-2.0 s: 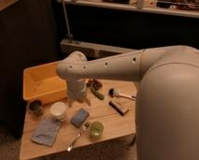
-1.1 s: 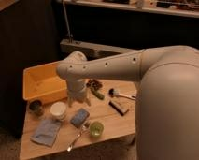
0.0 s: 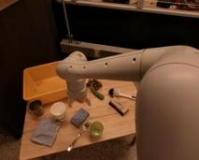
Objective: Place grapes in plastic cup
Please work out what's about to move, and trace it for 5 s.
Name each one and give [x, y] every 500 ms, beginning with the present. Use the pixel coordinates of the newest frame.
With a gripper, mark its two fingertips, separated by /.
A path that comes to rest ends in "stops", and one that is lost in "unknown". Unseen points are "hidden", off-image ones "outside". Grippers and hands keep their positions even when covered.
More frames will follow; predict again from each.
robot's right gripper: [70, 105]/[89, 103] [76, 101]/[94, 99] [82, 95]/[99, 95] [85, 93]/[101, 92] [91, 85]/[106, 81] [92, 83]/[107, 79] [90, 80]/[104, 77] [89, 81]/[103, 78] [91, 85]/[105, 81] [93, 87]/[104, 84] [97, 86]/[99, 86]

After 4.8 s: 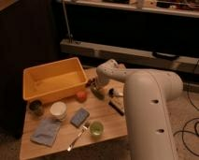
bunch of dark red grapes: [93, 84] [93, 84] [93, 83] [97, 76] [102, 69] [103, 74] [102, 88] [100, 101] [96, 108] [94, 113] [94, 117]
curved green pepper: [97, 94] [97, 94] [98, 94] [99, 96] [100, 97] [101, 98] [103, 99] stops
robot's right gripper: [95, 87]/[101, 85] [97, 86]/[98, 86] [97, 85]/[98, 84] [101, 77]/[102, 77] [103, 66]/[105, 65] [107, 65]/[108, 64] [105, 78]/[107, 78] [105, 92]/[106, 91] [98, 102]/[100, 101] [97, 106]/[99, 105] [97, 113]/[98, 112]

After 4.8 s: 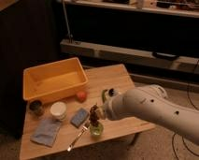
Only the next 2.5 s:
bunch of dark red grapes: [94, 115] [94, 119] [95, 122] [95, 124] [95, 125] [96, 127]
robot's right gripper: [97, 110]/[98, 109] [97, 116]/[98, 115] [97, 117]/[98, 116] [97, 120]/[98, 119] [92, 123]/[100, 117] [88, 127]/[105, 114]

